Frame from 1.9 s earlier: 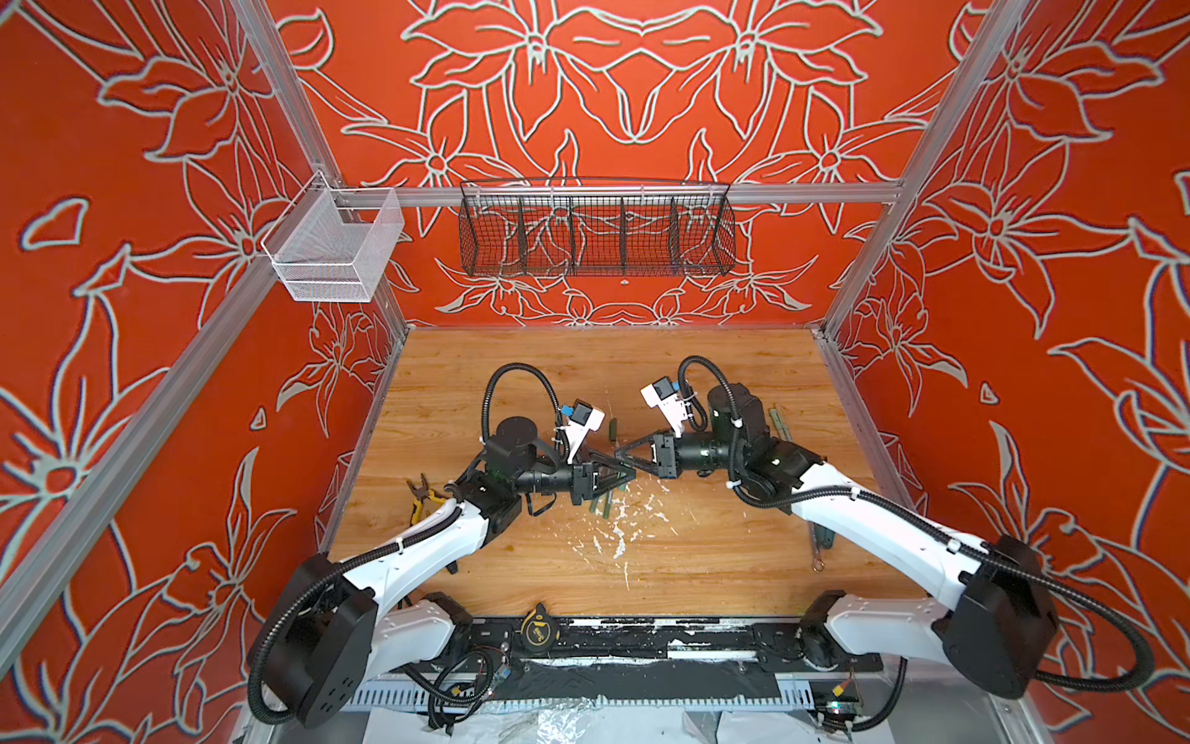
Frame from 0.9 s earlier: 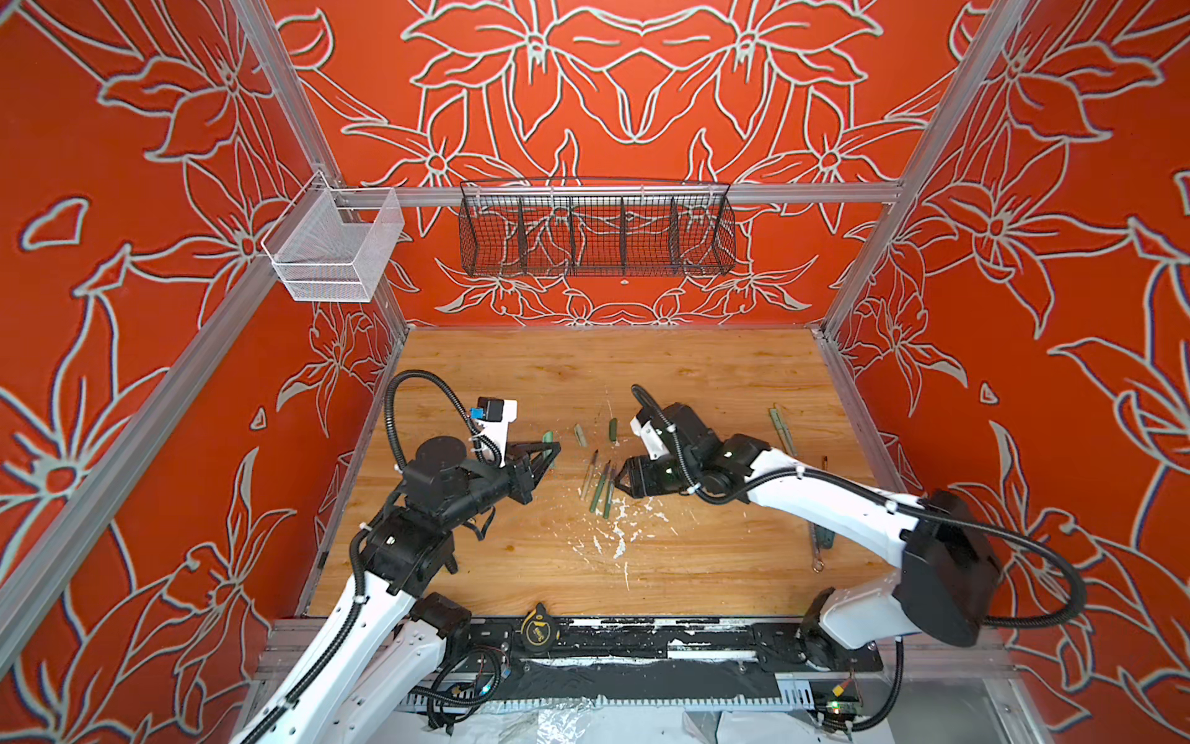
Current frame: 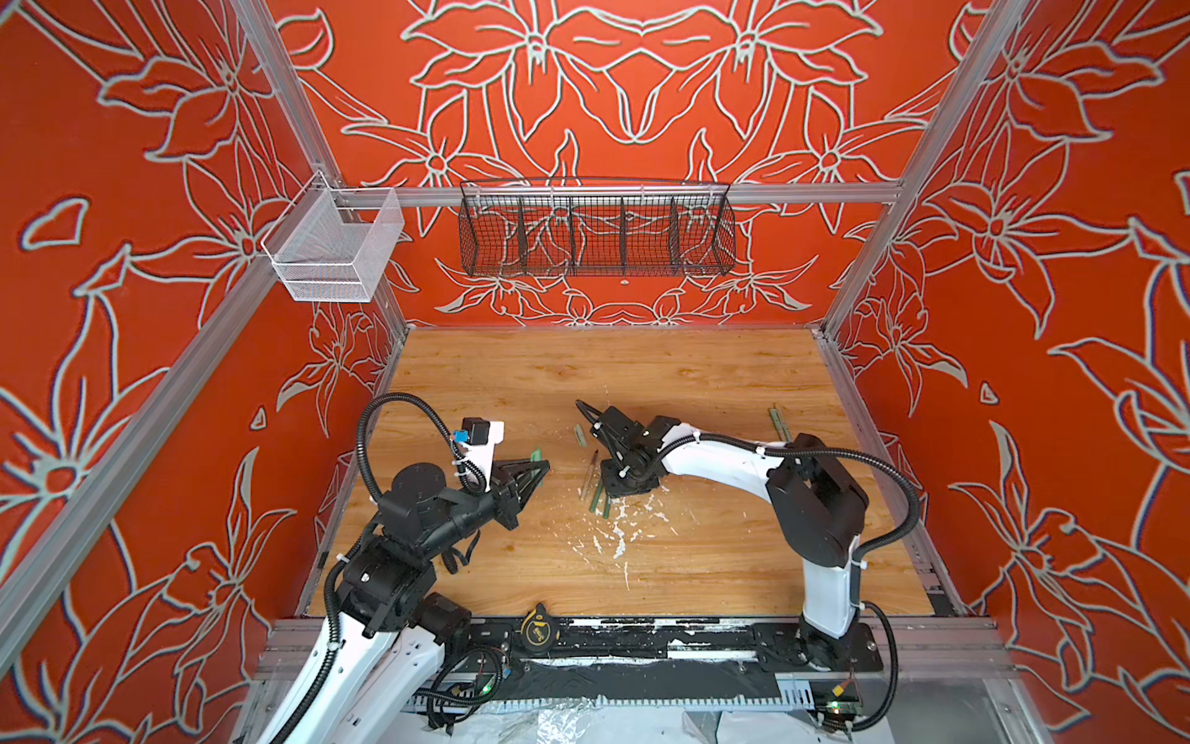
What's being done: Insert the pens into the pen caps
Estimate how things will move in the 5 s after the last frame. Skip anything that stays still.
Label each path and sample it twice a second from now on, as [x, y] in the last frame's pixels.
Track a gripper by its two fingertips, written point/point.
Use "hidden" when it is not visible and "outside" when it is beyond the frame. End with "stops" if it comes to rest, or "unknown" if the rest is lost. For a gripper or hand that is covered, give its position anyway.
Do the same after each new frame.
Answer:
light green pen cap: [535, 458] [533, 456] [530, 456] [526, 456] [528, 456] [528, 456] [528, 456] [530, 454] [541, 452] [558, 449] [576, 441]
light green pen: [599, 487] [599, 487] [599, 487] [599, 487] [599, 487] [599, 487] [602, 487] [606, 487] [647, 495] [673, 504] [647, 504]
left gripper: [547, 461]/[548, 467] [544, 460]/[546, 466] [541, 459]/[543, 465] [537, 459]/[539, 465] [539, 459]/[541, 465] [539, 459]/[541, 465] [539, 459]/[541, 465] [541, 458]/[543, 463] [552, 454]/[554, 460] [567, 451]/[569, 456] [585, 444]/[587, 449]
right gripper: [602, 482]/[610, 497] [582, 479]/[593, 491] [573, 477]/[584, 488] [571, 474]/[582, 485] [576, 473]/[587, 484] [585, 481]/[598, 488] [594, 487]/[605, 489] [601, 489]/[610, 489] [643, 498]/[652, 497] [670, 509]/[678, 508] [644, 505]/[649, 507]

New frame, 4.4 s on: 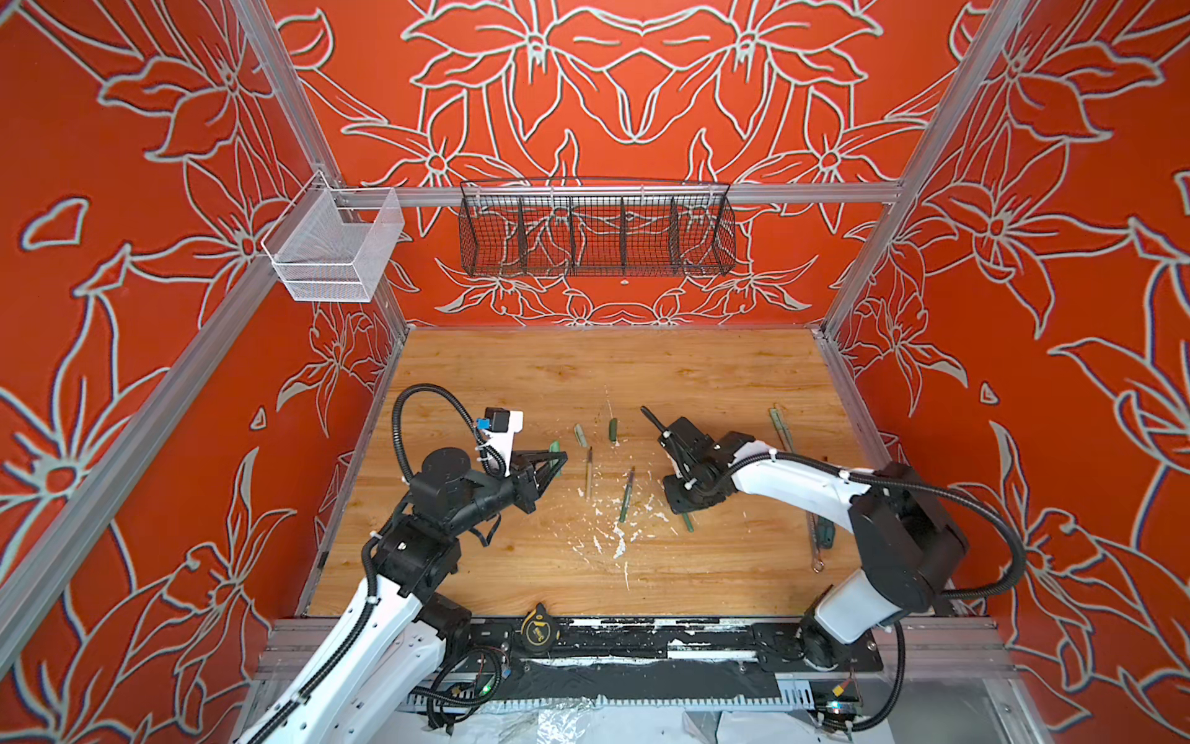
light green pen cap: [554, 450] [573, 443] [591, 435] [592, 429] [593, 428] [595, 429] [597, 430] [597, 429] [597, 427] stops
light green pen: [679, 504] [652, 504] [626, 504] [615, 497] [613, 493] [612, 490] [614, 488] [612, 484] [607, 477] [603, 467] [602, 459]
left gripper: [563, 452]/[565, 458] [581, 445]/[583, 451] [599, 438]/[601, 444] [599, 432]/[601, 437] [601, 432]/[602, 437] [602, 432]/[604, 437] [604, 432]/[606, 437] [604, 431]/[606, 437] [604, 429]/[606, 434] stops
right gripper: [675, 510]/[684, 508] [649, 505]/[655, 507] [623, 501]/[625, 506] [611, 498]/[613, 503] [609, 493]/[611, 499] [609, 490]/[611, 495] [610, 487]/[612, 492] [608, 481]/[610, 487] [604, 471]/[606, 477] [601, 463]/[601, 468] [600, 455]/[600, 460]

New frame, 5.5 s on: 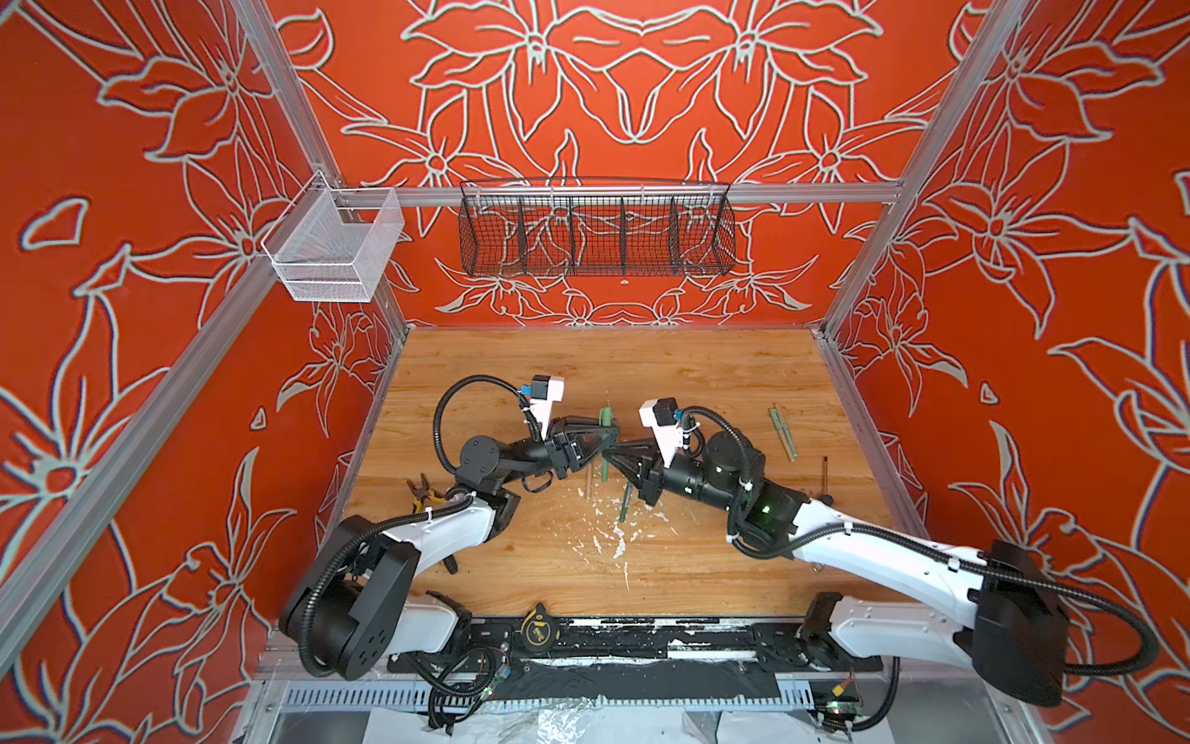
light green pen cap: [604, 420] [619, 398] [627, 394] [617, 400] [617, 404] [623, 411] [630, 424] [632, 429] [632, 448] stops
light green pen: [604, 452] [617, 428] [625, 428] [617, 432] [617, 433] [621, 443] [627, 454] [627, 458] [630, 474] stops
left gripper: [614, 428]/[615, 433] [615, 428]/[621, 461] [623, 441]/[630, 469] [627, 452]/[628, 461] [625, 456]/[627, 463] [628, 467]/[630, 472] [632, 475]/[634, 482] [633, 481]/[635, 487] [635, 496]/[636, 503] [634, 505]/[634, 511] [630, 504]/[630, 510]
right gripper: [602, 448]/[602, 454] [615, 426]/[615, 432] [621, 428]/[621, 433] [615, 433]/[615, 441] [634, 420]/[619, 441] [628, 400]/[617, 420] [622, 403]/[617, 417] [617, 409]/[618, 417] [617, 427]/[619, 434] stops

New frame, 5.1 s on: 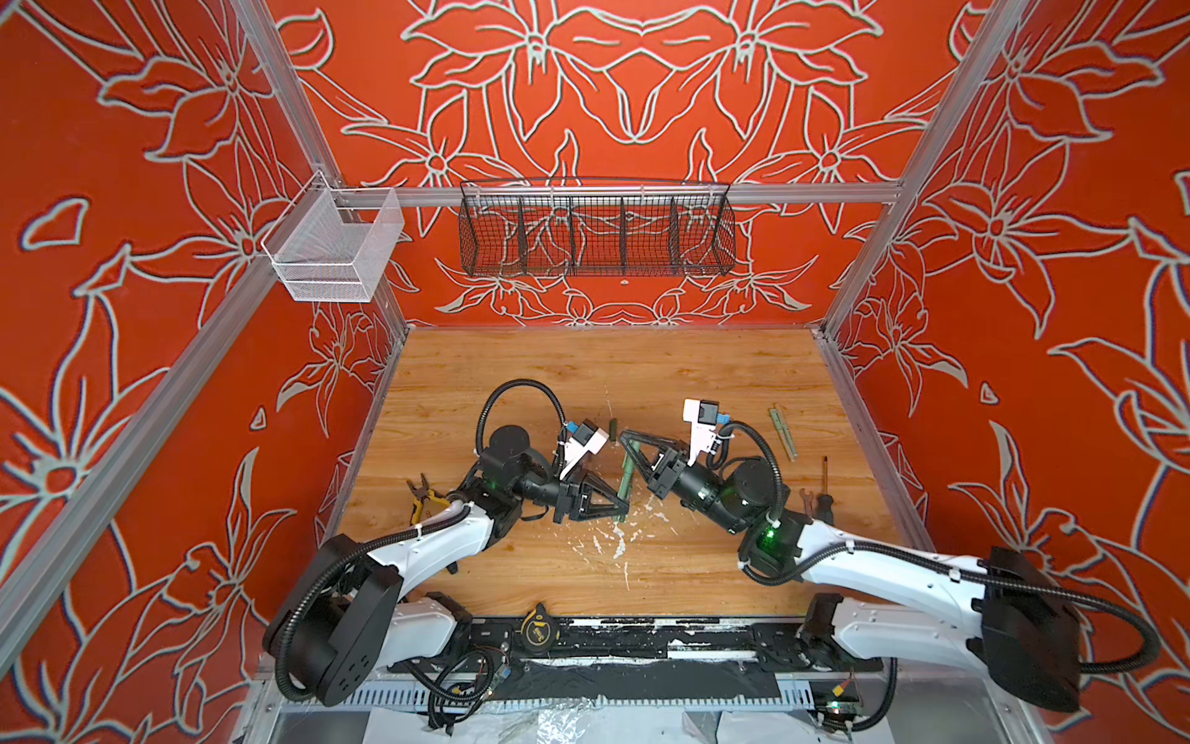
light green pen cap: [630, 458] [633, 453] [636, 448] [636, 448] [634, 452] [662, 443] [717, 422] [747, 420] [770, 424] stops
light green pen: [625, 482] [626, 477] [626, 472] [625, 474] [623, 480] [654, 471] [716, 445] [753, 438] [781, 443] stops
left gripper: [628, 504]/[628, 510] [628, 496]/[628, 502] [628, 489]/[628, 494] [626, 469]/[628, 480] [623, 441]/[627, 463] [609, 420]/[618, 456] [581, 428]/[599, 476] [562, 450]/[585, 497] [557, 454]/[583, 500] [553, 451]/[582, 492] [528, 449]/[567, 475]
right gripper: [621, 433]/[619, 441] [626, 427]/[624, 435] [632, 421]/[628, 428] [631, 422]/[629, 429] [626, 427]/[626, 435] [654, 420]/[658, 429] [710, 405]/[719, 409] [737, 409]/[749, 407] [754, 415]/[771, 411] [721, 421]/[743, 417] [654, 470]/[674, 468]

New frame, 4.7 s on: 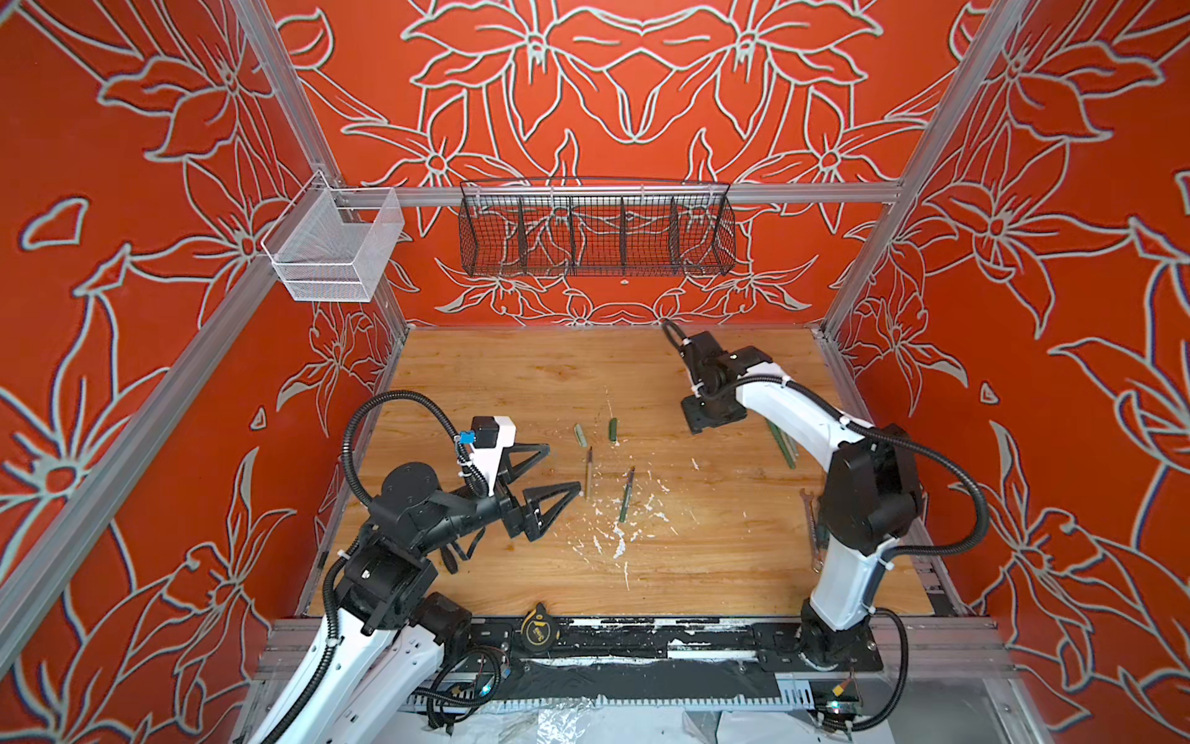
dark green pen: [627, 495] [627, 495] [627, 495] [623, 495] [623, 493] [617, 493] [617, 493] [617, 493] [622, 491] [620, 484] [607, 464]
left gripper: [548, 448]/[580, 485] [515, 450]/[558, 469] [513, 454]/[556, 472] [521, 465]/[562, 476] [537, 474]/[576, 482] [548, 469]/[588, 478] [550, 459]/[589, 471] [541, 463]/[580, 474] [539, 463]/[578, 474] [551, 467]/[589, 477] [573, 468]/[602, 481]
right gripper: [692, 430]/[714, 424] [628, 497]/[647, 497] [619, 497]/[638, 497] [614, 495]/[630, 495] [612, 491]/[627, 491] [612, 484]/[627, 484] [610, 478]/[625, 484] [610, 490]/[625, 490] [614, 494]/[626, 491] [614, 480]/[622, 481] [601, 453]/[607, 459]

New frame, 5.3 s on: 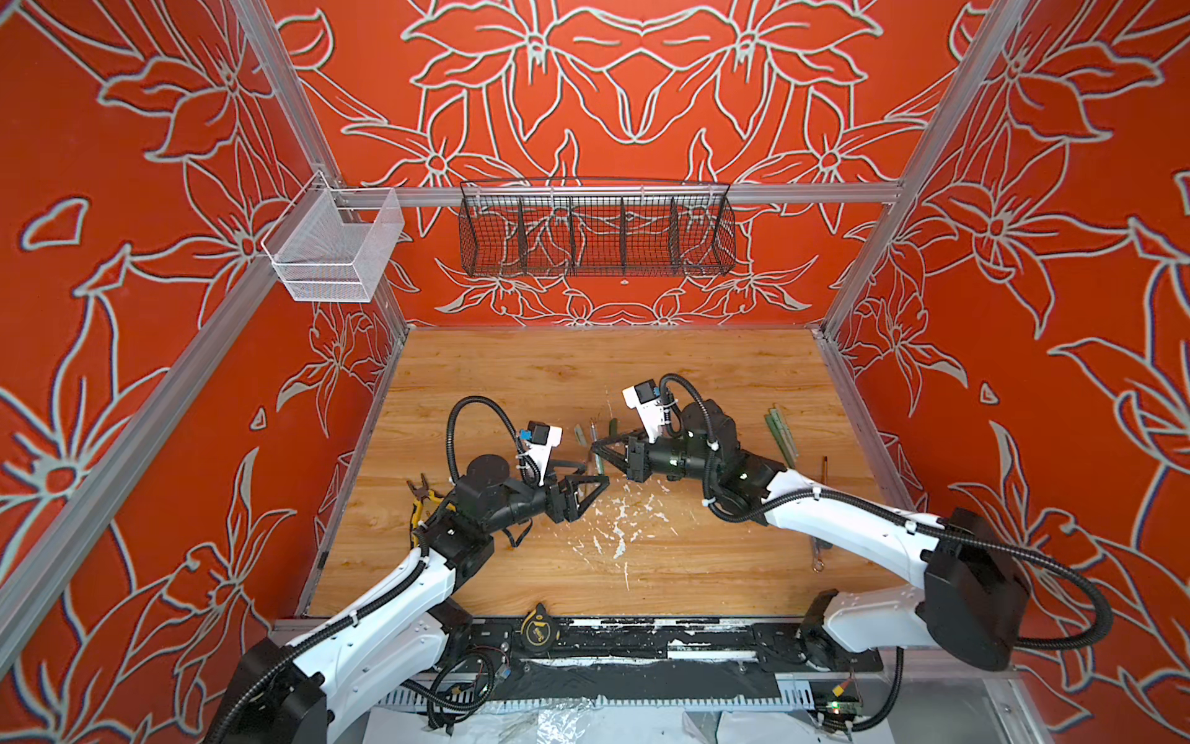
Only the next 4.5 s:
dark green pen: [595, 448] [595, 447] [582, 433] [557, 424] [539, 436] [532, 452] [536, 452] [540, 450] [549, 459] [567, 467]
left gripper: [588, 465]/[608, 480] [595, 467]/[606, 476] [588, 455]/[592, 460] [566, 446]/[568, 451] [548, 459]/[550, 465] [541, 476]/[543, 482] [546, 476]/[548, 482] [548, 475]/[552, 480] [558, 480]/[560, 485] [575, 487]/[577, 492]
right gripper: [591, 445]/[593, 450] [591, 445]/[593, 451] [595, 448]/[591, 459] [608, 444]/[604, 457] [610, 431]/[618, 439] [606, 420]/[621, 422] [606, 422]/[619, 424] [605, 421]/[615, 421] [604, 420]/[614, 420] [615, 432]/[625, 430]

